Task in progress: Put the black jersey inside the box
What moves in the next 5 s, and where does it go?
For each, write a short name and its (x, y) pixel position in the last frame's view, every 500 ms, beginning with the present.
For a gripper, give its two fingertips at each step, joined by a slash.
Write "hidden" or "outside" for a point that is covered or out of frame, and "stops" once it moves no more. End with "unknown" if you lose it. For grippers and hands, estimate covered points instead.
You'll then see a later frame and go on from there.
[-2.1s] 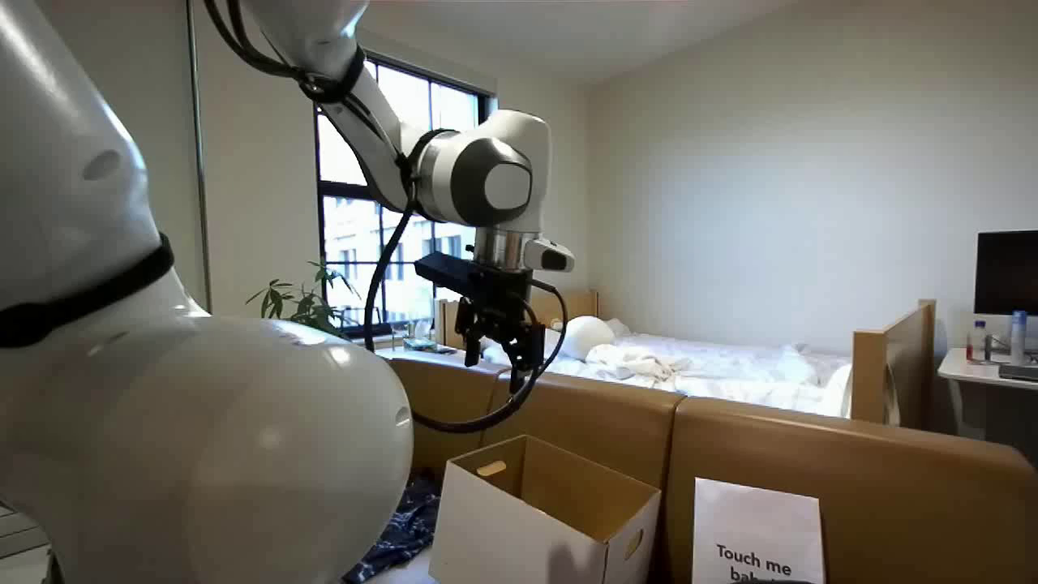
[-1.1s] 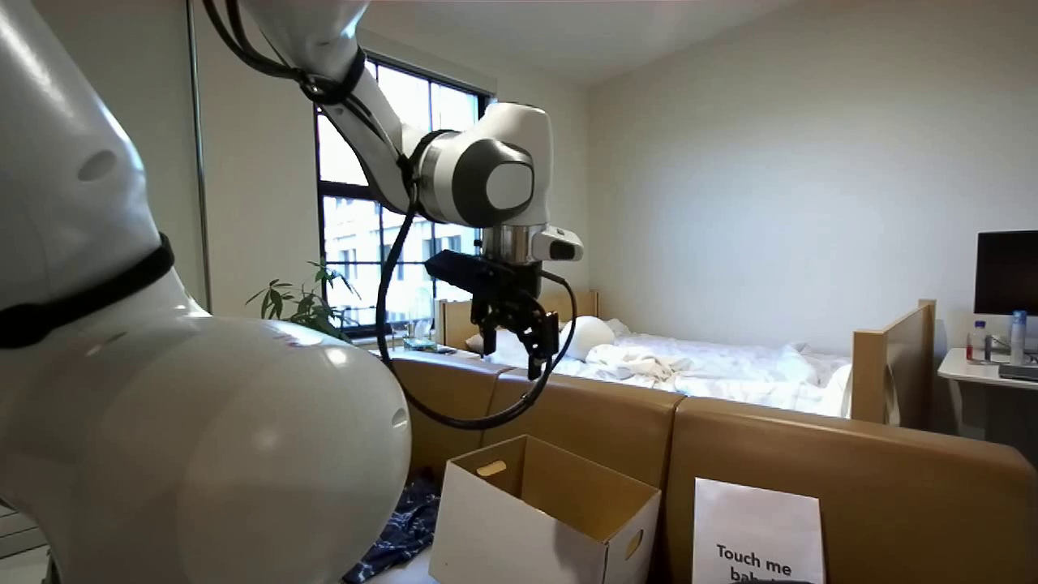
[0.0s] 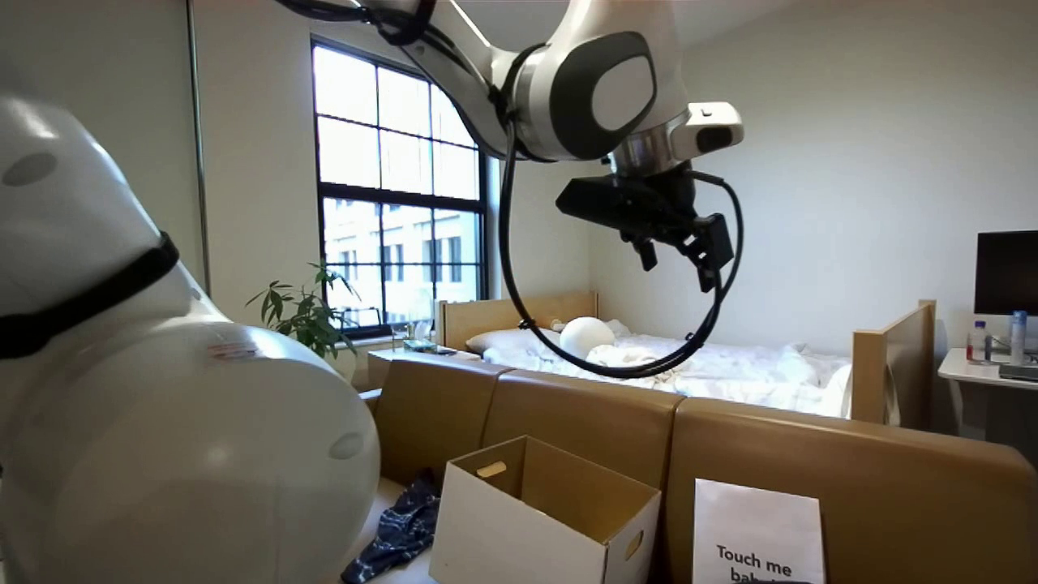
gripper: (705, 288)/(652, 269) (818, 316)/(753, 292) (832, 366)/(765, 341) (766, 329)/(711, 306) (792, 373)/(742, 344) (860, 447)/(806, 417) (863, 483)/(809, 452) (840, 500)/(790, 470) (837, 560)/(788, 527) outside outside

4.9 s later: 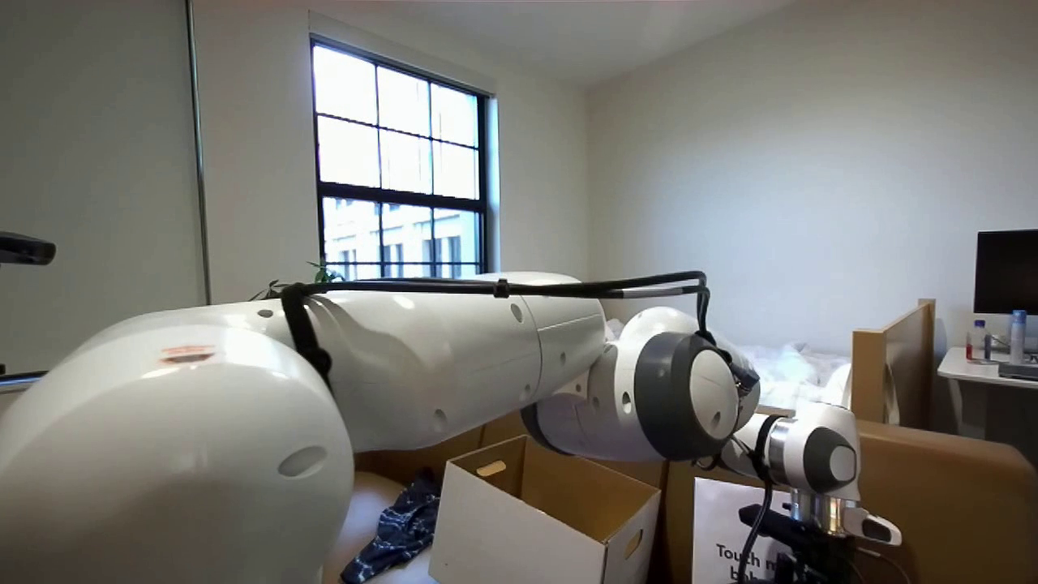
black jersey: hidden hidden hidden (749, 581) (749, 581) hidden hidden hidden hidden hidden (771, 562)
gripper: outside outside outside outside outside/(740, 554) outside outside outside outside outside (764, 538)/(760, 533)

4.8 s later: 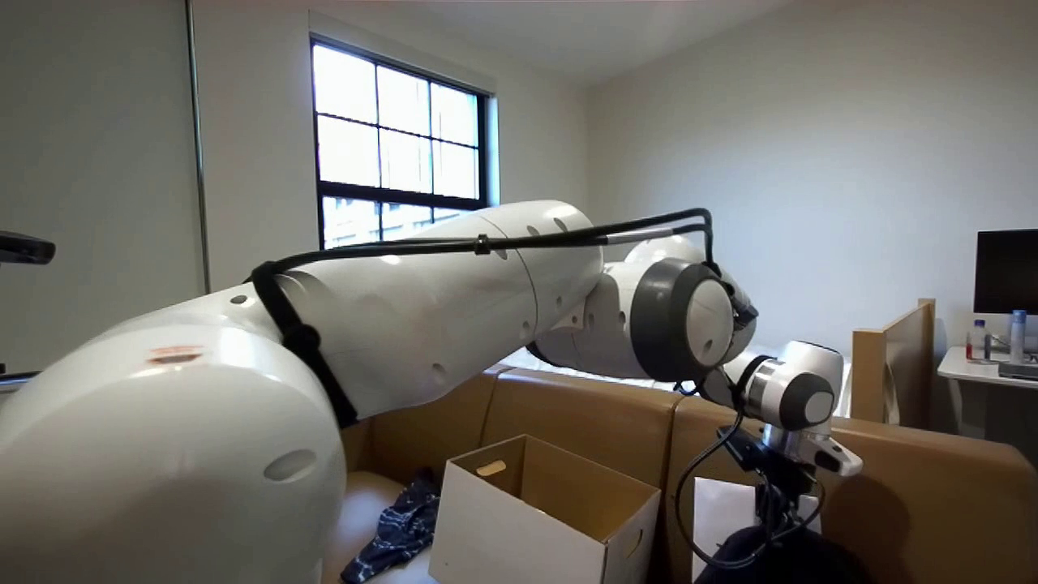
black jersey: (778, 571) (760, 548) (741, 525) (733, 517) (731, 479) (719, 403) (701, 352) (647, 301) (572, 268) (573, 263) (625, 318)
gripper: (769, 559)/(766, 553) (746, 503)/(742, 499) (726, 444)/(723, 440) (718, 436)/(716, 431) (716, 370)/(712, 367) (704, 272)/(700, 269) (681, 198)/(678, 195) (626, 165)/(623, 163) (524, 107)/(520, 105) (587, 134)/(584, 130) (601, 199)/(599, 195)

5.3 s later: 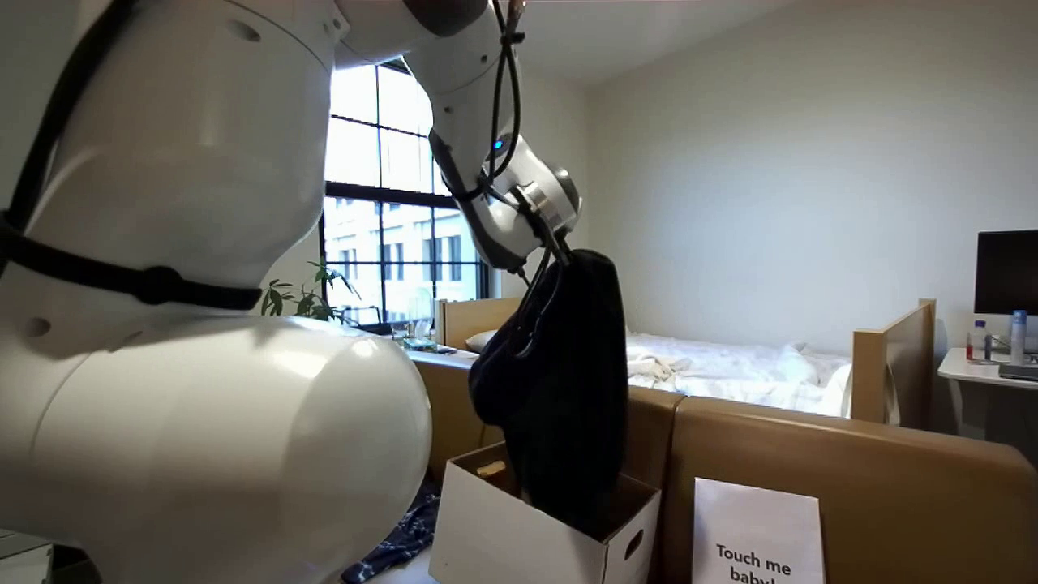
black jersey: (560, 389) (544, 423) (591, 445) (608, 465) (580, 476) (570, 477) (564, 477) (548, 489) stops
gripper: (572, 270)/(570, 266) (534, 335)/(532, 331) (636, 348)/(636, 342) (592, 417)/(592, 413) (530, 427)/(529, 423) (497, 428)/(496, 424) (531, 417)/(529, 407) (551, 410)/(546, 386) (616, 374)/(609, 347) (695, 375)/(667, 353) (789, 345)/(728, 337)

